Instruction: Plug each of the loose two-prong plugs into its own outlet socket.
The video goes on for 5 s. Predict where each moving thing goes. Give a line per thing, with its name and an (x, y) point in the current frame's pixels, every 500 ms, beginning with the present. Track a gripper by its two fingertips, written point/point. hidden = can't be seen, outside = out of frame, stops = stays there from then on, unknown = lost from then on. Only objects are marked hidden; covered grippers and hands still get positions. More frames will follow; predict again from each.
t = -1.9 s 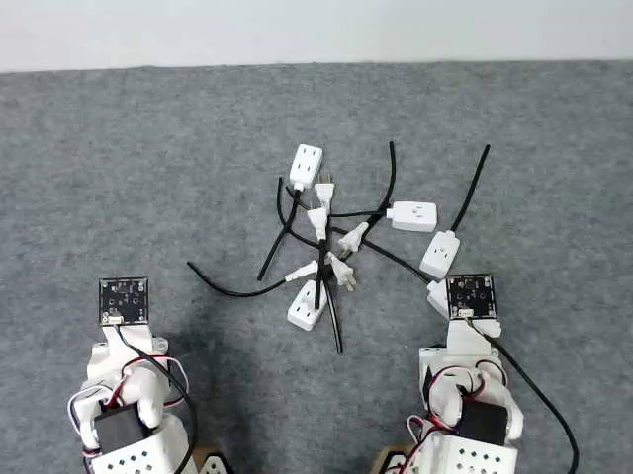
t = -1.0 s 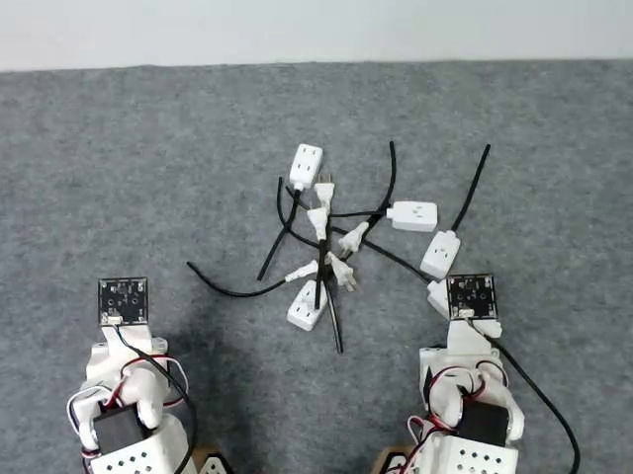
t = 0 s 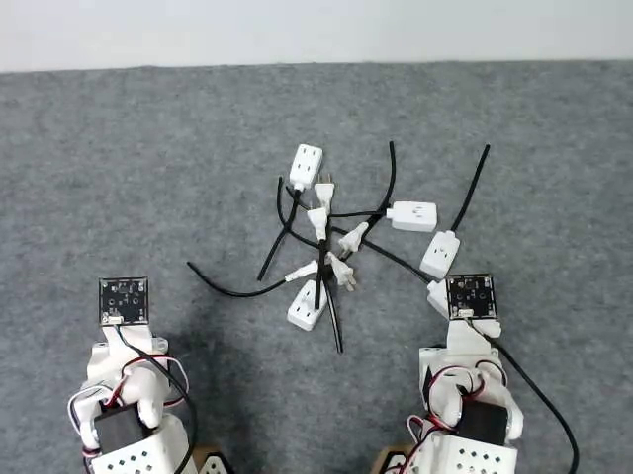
white outlet socket with black cord: (298, 192) (298, 192) (298, 192) (298, 192) (298, 192) (298, 192) (298, 192) (298, 191) (295, 187) (289, 186) (287, 205)
white outlet socket with black cord: (386, 213) (386, 213) (386, 213) (386, 213) (386, 213) (386, 213) (386, 213) (386, 213) (385, 210) (380, 211) (370, 230)
left gripper: (141, 337)/(153, 336) (142, 337)/(154, 336) (150, 334)/(162, 334) (164, 323)/(181, 324) (146, 295)/(180, 289) (159, 261)/(205, 256) (227, 213)/(267, 216) (277, 193)/(314, 197) (286, 187)/(316, 190) (288, 191)/(299, 194) (279, 212)/(291, 215)
right gripper: (444, 333)/(456, 334) (444, 333)/(456, 334) (444, 333)/(456, 334) (446, 328)/(464, 328) (457, 302)/(501, 300) (453, 278)/(506, 276) (419, 279)/(450, 277) stops

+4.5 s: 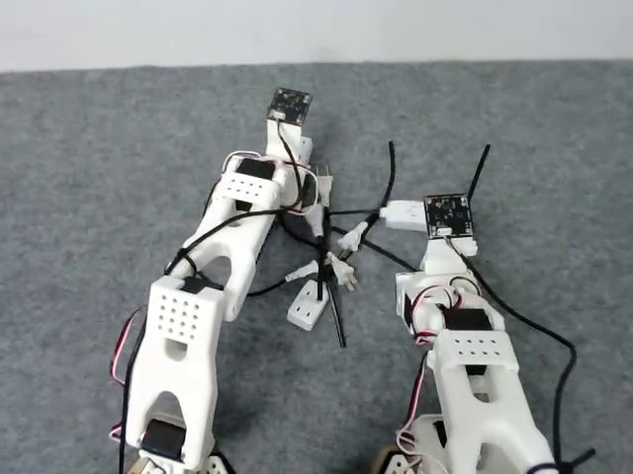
white outlet socket with black cord: (289, 186) (287, 205) (284, 224) (283, 234) (283, 233) (284, 232) (283, 231) (281, 231) (280, 231) (277, 229) (275, 228)
white outlet socket with black cord: (380, 211) (370, 230) (359, 248) (352, 262) (348, 271) (344, 280) (342, 285) stops
white two-prong plug with straight black cord: (325, 258) (324, 271) (322, 284) (317, 292) (306, 292) (295, 293) (288, 293) stops
left gripper: (288, 191)/(299, 194) (279, 212)/(291, 215) (271, 233)/(283, 237) (267, 242)/(282, 246) (270, 231)/(291, 238) (272, 221)/(300, 229) (274, 212)/(306, 222) (274, 208)/(308, 218) (274, 203)/(310, 214) (269, 198)/(303, 208) (267, 201)/(296, 211)

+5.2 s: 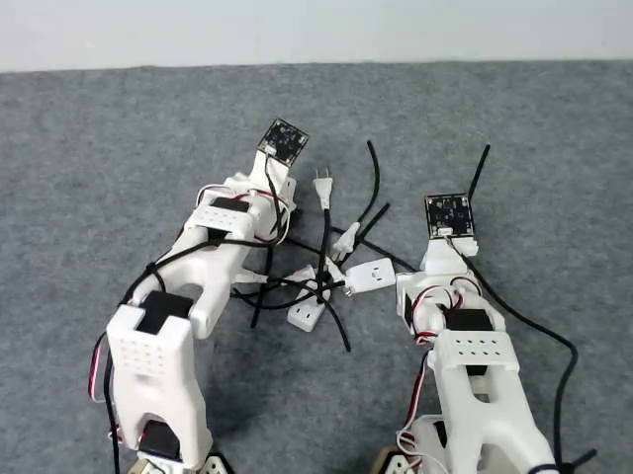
white outlet socket with black cord: (275, 228) (268, 235) (256, 248) (224, 290) (229, 296) stops
white two-prong plug with straight black cord: (288, 293) (274, 303) (256, 317) (226, 349) (218, 348) stops
left gripper: (269, 204)/(294, 214) (261, 209)/(287, 217) (248, 221)/(274, 227) (212, 260)/(240, 263) (213, 267)/(247, 269) (202, 267)/(240, 265) (175, 268)/(215, 262) (157, 262)/(200, 247) stops
right gripper: (415, 279)/(447, 277) (415, 279)/(447, 277) (415, 279)/(447, 277) (415, 279)/(447, 277) (415, 279)/(447, 277) (415, 275)/(447, 275) (368, 235)/(400, 234) (350, 220)/(382, 217) stops

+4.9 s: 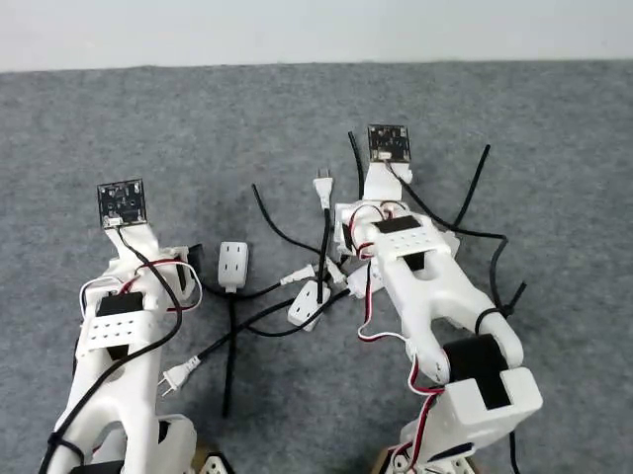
white two-prong plug with curved black cord: (354, 207) (354, 208) (354, 209) (356, 218) (387, 259) (420, 295) (418, 297) (418, 297) (420, 295) stops
right gripper: (352, 218)/(379, 216) (352, 218)/(371, 217) (351, 218)/(363, 217) (357, 224)/(367, 223) (392, 259)/(402, 257) (424, 292)/(435, 289) (420, 293)/(433, 290) (418, 299)/(432, 295) (428, 301)/(444, 299) (434, 292)/(454, 291) (411, 286)/(433, 281)

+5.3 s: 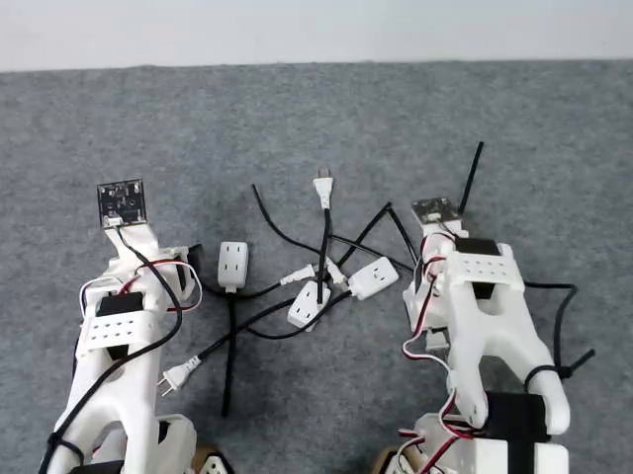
white two-prong plug with curved black cord: (422, 291) (422, 291) (417, 293) (378, 264) (297, 223) (257, 242) hidden (264, 235) (254, 225) (236, 218) (221, 223)
left gripper: (157, 261)/(200, 246) (157, 261)/(200, 246) (157, 261)/(199, 246) (155, 262)/(196, 252) (166, 268)/(202, 272) (191, 283)/(220, 301) (197, 301)/(225, 323) (142, 287)/(176, 288) (105, 275)/(144, 263) stops
right gripper: (416, 296)/(434, 291) (420, 295)/(430, 292) (417, 295)/(427, 292) (382, 276)/(392, 273) (310, 254)/(319, 249) (270, 270)/(279, 263) (265, 276)/(274, 269) (263, 256)/(273, 250) (253, 234)/(263, 229) (238, 228)/(248, 224) (227, 232)/(237, 228)

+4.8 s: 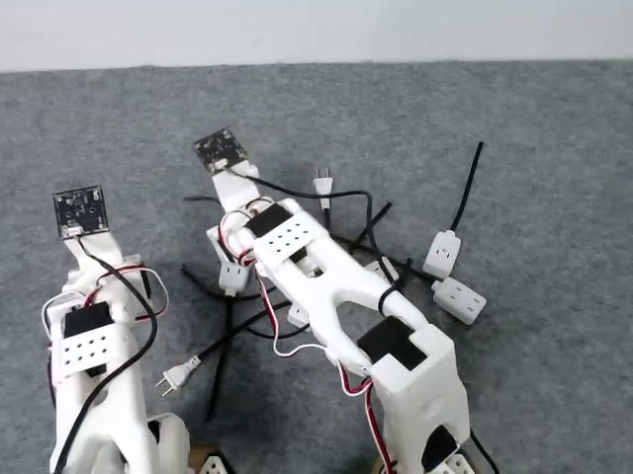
white outlet socket with black cord: (229, 298) (231, 297) (233, 296) (258, 293) (375, 283) (500, 302) (584, 341) hidden (594, 369) (589, 365) (584, 360)
white outlet socket with black cord: (348, 294) (348, 294) (348, 294) (354, 298) (380, 315) (397, 326) stops
white two-prong plug with straight black cord: (214, 348) (214, 348) (214, 348) (219, 350) (245, 361) (260, 367) stops
white two-prong plug with curved black cord: (224, 223) (218, 224) (213, 225) (233, 221) (354, 200) (500, 217) (608, 262) hidden hidden hidden (519, 288)
left gripper: (106, 277)/(144, 266) (100, 276)/(138, 263) (95, 275)/(131, 260) (90, 273)/(126, 257) (91, 272)/(127, 256) (98, 268)/(135, 254) (120, 262)/(159, 252) (186, 266)/(226, 266) (275, 278)/(316, 286) (323, 281)/(361, 285) (371, 284)/(407, 284)
right gripper: (228, 231)/(238, 227) (224, 232)/(234, 229) (219, 234)/(229, 230) (240, 232)/(250, 228) (359, 215)/(370, 214) (497, 234)/(507, 237) (601, 296)/(610, 302) (597, 312)/(606, 319) (564, 296)/(574, 302) (530, 288)/(541, 293) (497, 280)/(507, 284)

